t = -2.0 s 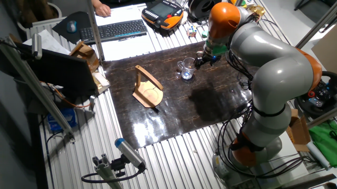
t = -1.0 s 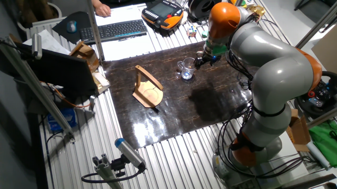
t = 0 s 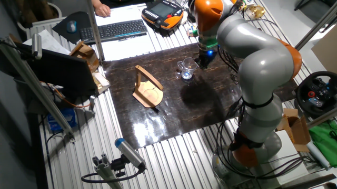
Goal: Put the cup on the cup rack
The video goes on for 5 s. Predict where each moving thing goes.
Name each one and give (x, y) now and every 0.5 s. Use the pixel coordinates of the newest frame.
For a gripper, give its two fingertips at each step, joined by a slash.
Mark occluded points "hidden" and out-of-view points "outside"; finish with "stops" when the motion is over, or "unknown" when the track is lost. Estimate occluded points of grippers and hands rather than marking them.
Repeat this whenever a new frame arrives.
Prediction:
robot gripper: (198, 66)/(203, 70) (198, 65)/(203, 69) (200, 64)/(204, 69) (200, 64)/(204, 69) (199, 67)/(206, 67) (194, 64)/(203, 63) (195, 62)/(203, 61) (194, 62)/(202, 61) (193, 62)/(200, 61) (193, 64)/(197, 64) (191, 64)/(193, 65)

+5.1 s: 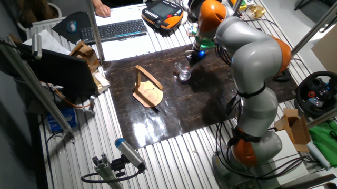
clear cup with handle: (184, 69) (180, 71) (179, 72) (179, 73) (179, 73) (180, 73) (180, 73) (180, 72) (178, 71) (171, 67) (169, 68)
robot gripper: (190, 65)/(192, 65) (186, 66)/(188, 67) (185, 68)/(188, 69) (185, 68)/(187, 70) (186, 69)/(188, 70) (186, 69)/(188, 70) (186, 69)/(188, 70) (186, 69)/(188, 70) (184, 68)/(186, 69) (177, 63)/(180, 64) (175, 64)/(177, 65)

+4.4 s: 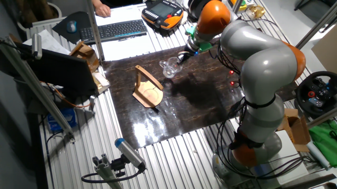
clear cup with handle: (172, 67) (169, 68) (166, 69) (164, 70) (163, 72) (162, 74) (161, 75) stops
robot gripper: (178, 63)/(180, 64) (175, 64)/(177, 65) (173, 64)/(174, 66) (170, 66)/(172, 67) (169, 68)/(171, 69) (169, 70)/(170, 71) (168, 71)/(169, 73) stops

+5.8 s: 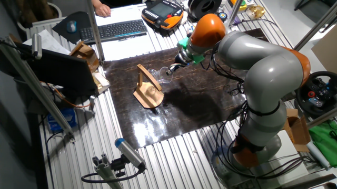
clear cup with handle: (161, 77) (162, 76) (164, 76) (165, 76) (164, 77) (164, 78) (161, 81) (156, 83) (153, 83) (150, 84) (150, 85)
robot gripper: (167, 72)/(168, 74) (168, 72)/(170, 74) (169, 72)/(171, 74) (171, 72)/(172, 74) (170, 73)/(171, 75) (169, 73)/(172, 75) (169, 72)/(172, 75) (170, 71)/(173, 74) (173, 67)/(177, 71) (176, 64)/(180, 67) (178, 62)/(182, 66)

